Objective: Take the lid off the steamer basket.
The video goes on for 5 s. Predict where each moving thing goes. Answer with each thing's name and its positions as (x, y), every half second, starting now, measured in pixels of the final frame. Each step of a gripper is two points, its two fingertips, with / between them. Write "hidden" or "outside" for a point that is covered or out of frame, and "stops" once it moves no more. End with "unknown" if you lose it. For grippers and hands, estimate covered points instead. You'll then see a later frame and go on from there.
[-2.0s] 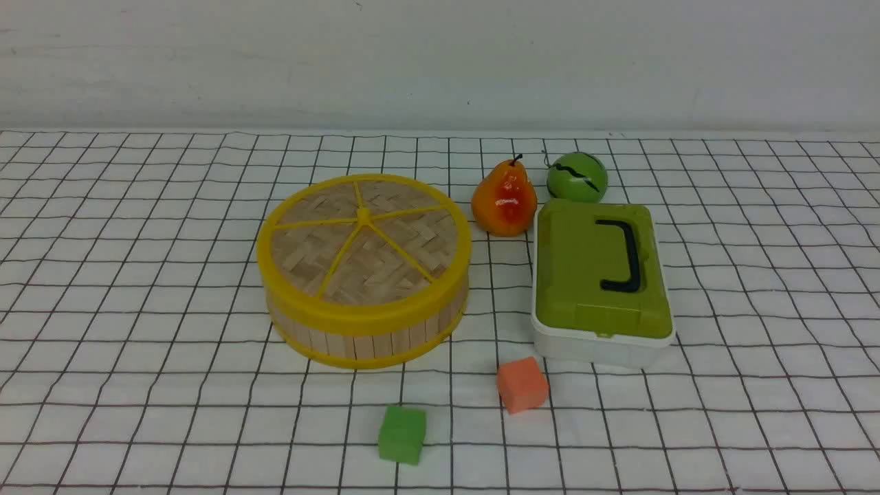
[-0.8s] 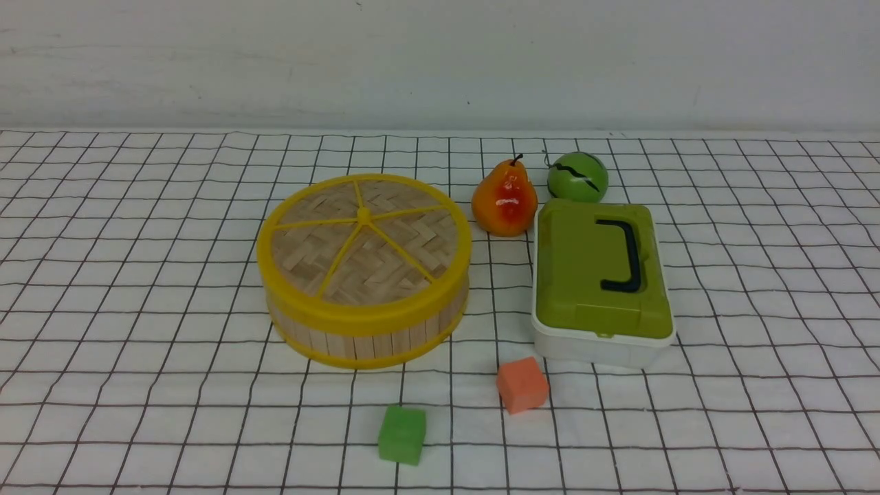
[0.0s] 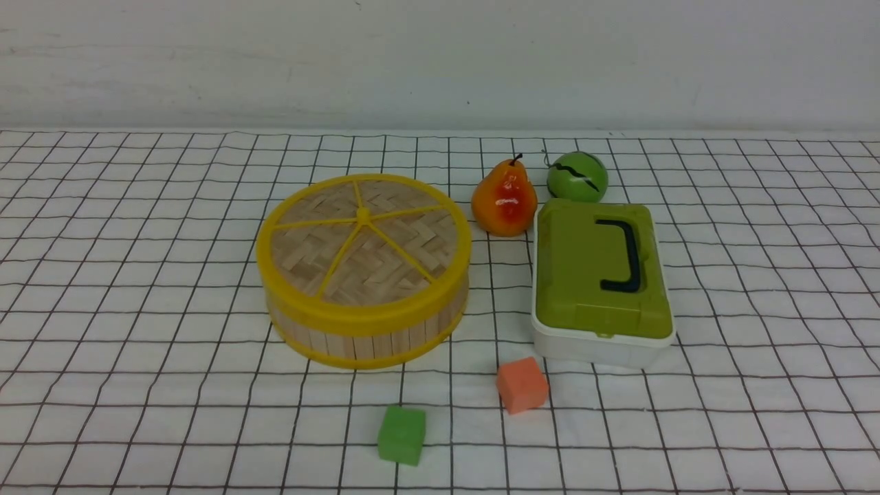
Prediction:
yellow-rimmed woven steamer lid: (364, 247) (364, 247) (364, 247) (364, 247) (364, 247) (349, 224) (275, 104) (134, 122) (140, 246) (143, 296) (143, 296)
robot's left gripper: outside outside (288, 242)/(288, 242) (342, 184)/(354, 186) (350, 197)/(391, 201) (357, 210)/(377, 212) (337, 123)/(350, 124) (71, 144)/(86, 143) (112, 247)/(137, 241) (27, 8)/(27, 8) (82, 265)/(82, 265)

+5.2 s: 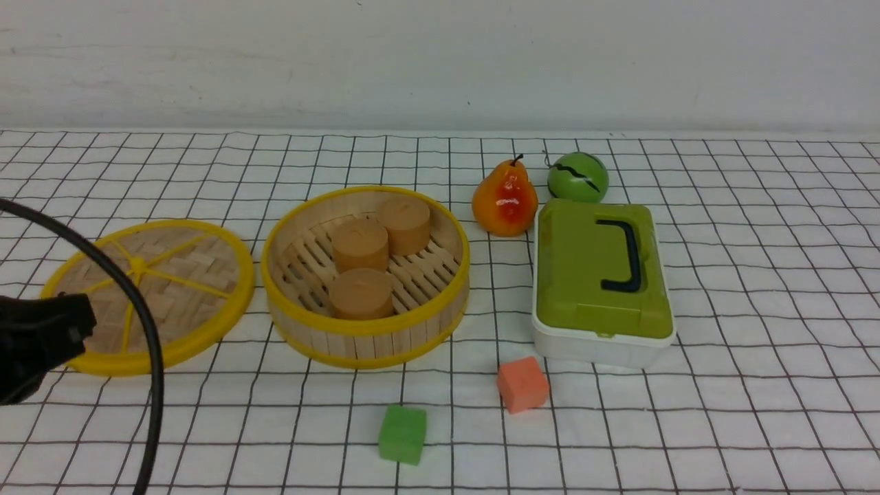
robot's left gripper: (86, 308)/(86, 308) outside outside outside stops

